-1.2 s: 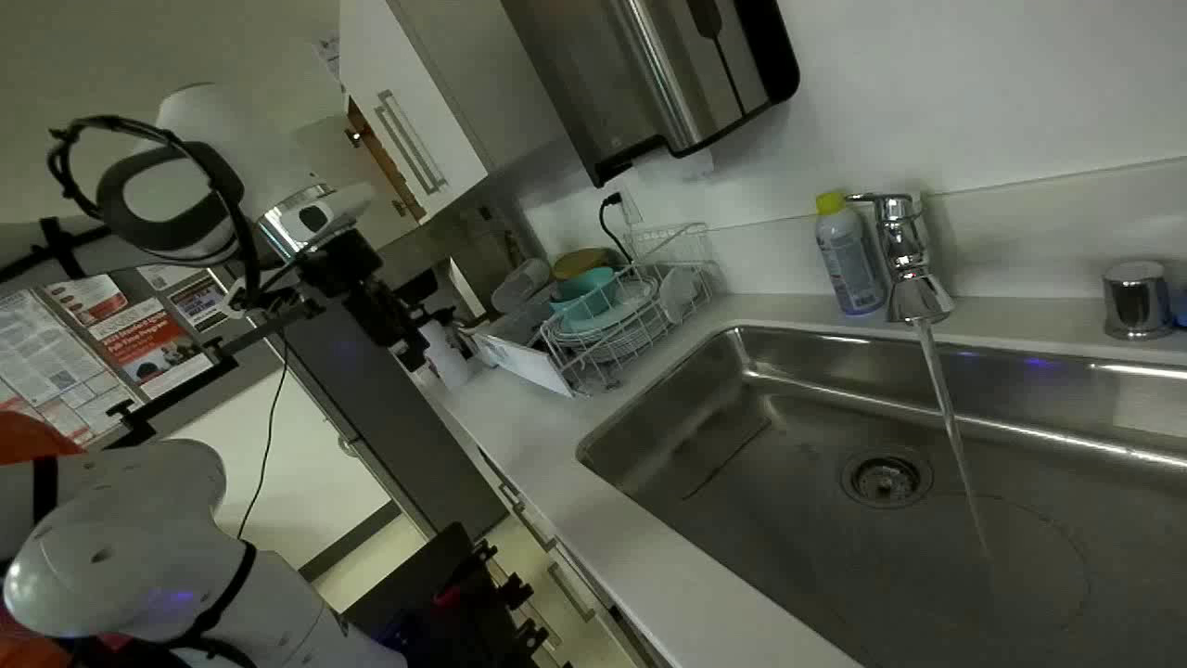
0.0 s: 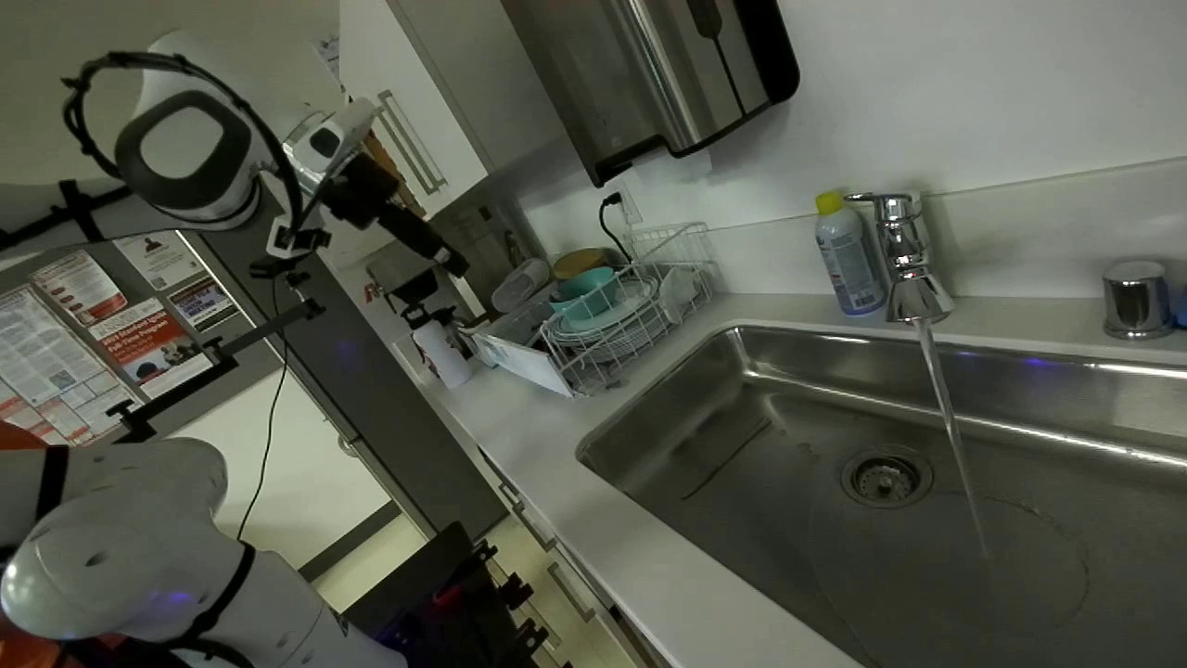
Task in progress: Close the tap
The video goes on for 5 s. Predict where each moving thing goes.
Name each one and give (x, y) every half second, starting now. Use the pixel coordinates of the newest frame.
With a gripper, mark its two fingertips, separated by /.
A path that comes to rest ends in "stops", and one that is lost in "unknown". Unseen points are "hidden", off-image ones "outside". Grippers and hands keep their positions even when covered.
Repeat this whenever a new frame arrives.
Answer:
gripper: (466, 270)/(461, 265) (529, 231)/(521, 230) (534, 227)/(525, 227) (597, 188)/(581, 200) (689, 157)/(664, 177) (697, 157)/(672, 176) (752, 171)/(726, 182) (802, 163)/(776, 169) (825, 175)/(809, 177) (843, 178)/(843, 178) (845, 179)/(845, 179)

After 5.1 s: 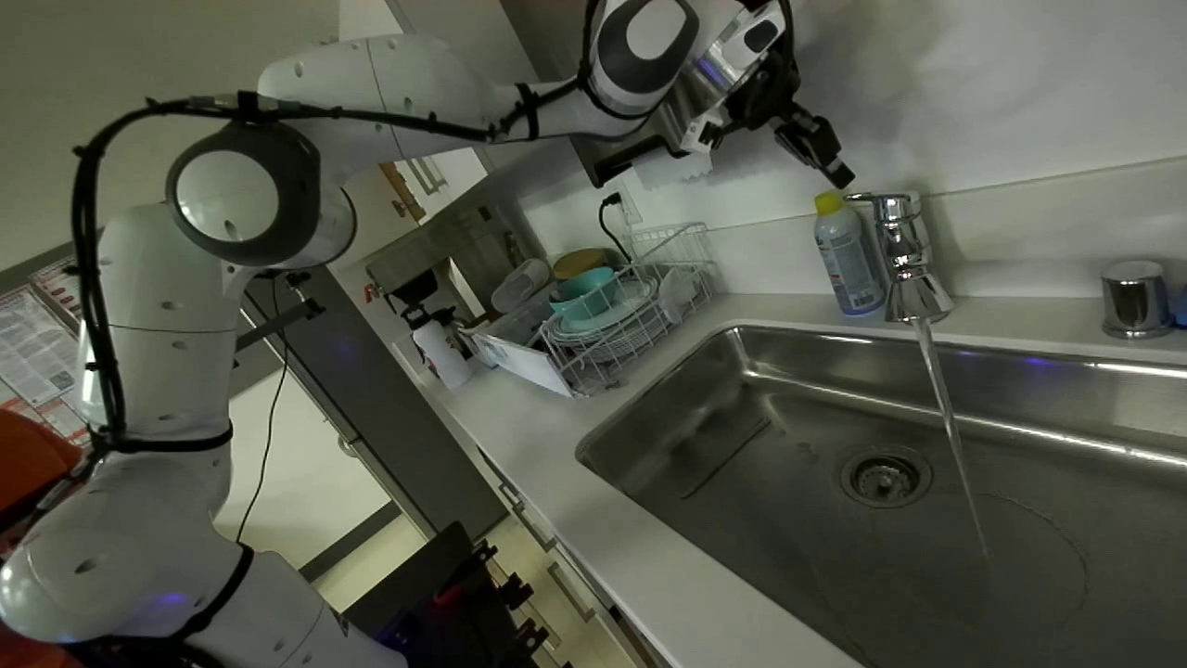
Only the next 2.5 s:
gripper: (847, 181)/(846, 181) (867, 184)/(867, 184) (868, 190)/(867, 190) (859, 212)/(859, 212) (859, 212)/(859, 212) (859, 173)/(859, 173)

